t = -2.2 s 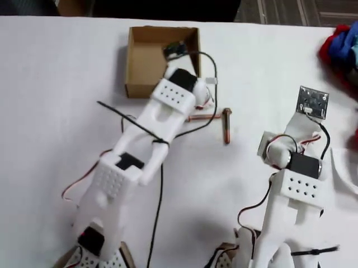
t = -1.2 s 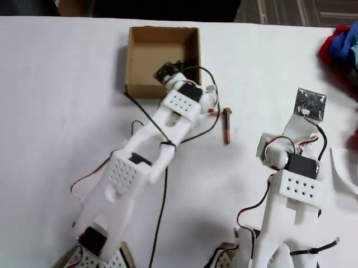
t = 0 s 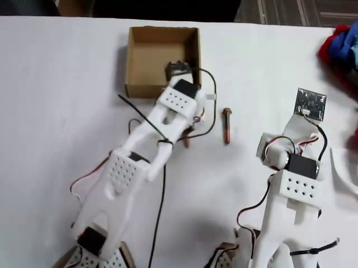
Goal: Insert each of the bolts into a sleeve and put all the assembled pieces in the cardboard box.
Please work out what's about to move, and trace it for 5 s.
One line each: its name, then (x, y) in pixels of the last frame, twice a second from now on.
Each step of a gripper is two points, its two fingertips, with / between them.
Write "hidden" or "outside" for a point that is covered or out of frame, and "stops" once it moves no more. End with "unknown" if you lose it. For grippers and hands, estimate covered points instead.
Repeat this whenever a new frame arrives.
copper bolt: (184, 131) hidden hidden hidden hidden (170, 149) (171, 149) hidden (175, 114) (179, 95) (182, 76)
left gripper: (178, 123)/(190, 120) (172, 136)/(185, 141) (167, 149)/(179, 160) (166, 154)/(177, 167) (167, 150)/(177, 160) (169, 145)/(175, 149) (171, 140)/(176, 145) (173, 121)/(179, 125) (173, 107)/(181, 110) (174, 91)/(185, 95) (176, 75)/(189, 80)
right gripper: (271, 146)/(280, 149) (271, 146)/(280, 149) (271, 146)/(280, 149) (271, 146)/(280, 149) (271, 146)/(280, 149) (271, 146)/(280, 149) (271, 146)/(280, 149) (271, 146)/(280, 149) (265, 145)/(274, 147) (236, 131)/(248, 131) (208, 117)/(223, 115)

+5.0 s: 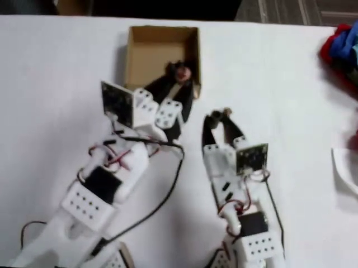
copper bolt: (182, 76) (190, 84) (210, 94) (212, 95) (215, 91) (223, 96) (221, 95) (216, 92) (215, 96) (215, 108) (215, 119)
left gripper: (176, 75)/(189, 80) (184, 81)/(197, 87) (204, 89)/(216, 95) (206, 90)/(218, 97) (209, 87)/(221, 93) (217, 91)/(229, 98) (215, 90)/(227, 96) (210, 88)/(222, 94) (210, 93)/(222, 98) (204, 102)/(222, 115) (196, 109)/(223, 130)

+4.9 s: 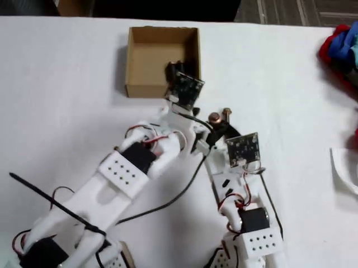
copper bolt: (215, 119) (214, 118) (209, 108) (196, 92) (182, 75) (168, 58) (165, 63) (165, 68) (165, 70) (165, 72) (164, 75)
black sleeve: (215, 125) (214, 125) (209, 116) hidden hidden hidden hidden hidden hidden hidden hidden
left gripper: (197, 110)/(223, 130) (189, 103)/(223, 130) (89, 78)/(143, 87) (63, 96)/(107, 100) (37, 114)/(71, 113) (11, 133)/(35, 126) stops
right gripper: (209, 124)/(222, 121) (209, 124)/(222, 121) (202, 114)/(216, 111) (189, 95)/(201, 92) (176, 75)/(187, 72) (163, 55)/(172, 52) (160, 59)/(169, 57) (160, 64)/(169, 61) (160, 66)/(169, 64) (160, 68)/(168, 66) (159, 71)/(168, 68)

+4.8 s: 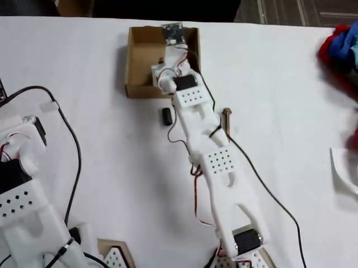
black sleeve: (167, 117) (167, 117) (167, 117) (167, 117) (167, 117) (167, 117) (167, 117) (167, 117) (170, 111) (182, 91) hidden
left gripper: (11, 134)/(35, 127) (11, 134)/(35, 127) (11, 134)/(35, 127) (12, 134)/(35, 128) (26, 131)/(46, 126) (34, 133)/(53, 129) (35, 134)/(54, 130) (35, 134)/(54, 130) (38, 133)/(57, 129) (67, 126)/(85, 125) (134, 115)/(149, 119)
right gripper: (159, 70)/(168, 68) (158, 72)/(167, 70) (160, 72)/(171, 70) (171, 62)/(184, 60) (183, 73)/(197, 71) (167, 96)/(181, 92) (161, 107)/(175, 103) (160, 115)/(173, 112) (165, 111)/(175, 109) (192, 96)/(202, 95) (255, 124)/(266, 125)

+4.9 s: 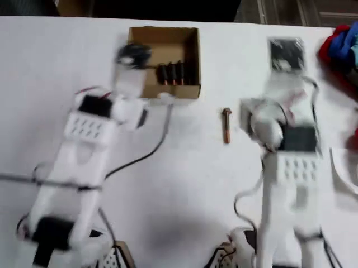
copper bolt: (227, 126) (227, 126) (227, 126) (227, 126) (219, 132) (209, 139) (199, 147) (197, 147) (197, 146) (199, 137) (197, 129)
left gripper: (122, 115)/(138, 118) (180, 116)/(195, 120) (196, 119)/(211, 122) (212, 122)/(228, 123) (211, 127)/(225, 128) (205, 131)/(217, 135) (199, 136)/(210, 141) (197, 137)/(206, 141) (197, 137)/(205, 141) (200, 127)/(207, 130) (198, 118)/(205, 121)
right gripper: (252, 118)/(262, 118) (270, 146)/(279, 150) (269, 147)/(278, 150) stops

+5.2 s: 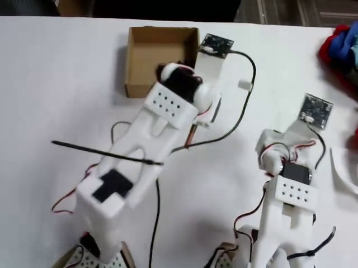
copper bolt: (195, 128) (205, 106) (207, 90) (210, 91) (222, 90) (226, 88) (228, 91) (230, 96) (231, 100) (233, 104) (233, 106)
black sleeve: hidden (242, 130) (230, 121) (222, 121) (222, 121) hidden hidden hidden hidden hidden hidden
left gripper: (195, 116)/(203, 119) (202, 99)/(211, 103) (202, 85)/(213, 90) (205, 87)/(216, 92) (217, 84)/(229, 90) (221, 82)/(233, 87) (223, 86)/(234, 92) (226, 91)/(237, 97) (227, 95)/(238, 101) (228, 99)/(239, 105) (228, 102)/(239, 107)
right gripper: (266, 145)/(275, 148) (236, 128)/(247, 130) (224, 119)/(236, 118) (216, 117)/(228, 116) (216, 117)/(228, 116) (220, 118)/(232, 117) (222, 118)/(235, 117) (226, 116)/(238, 115) (227, 115)/(240, 114) (229, 114)/(241, 113) (230, 113)/(242, 112)

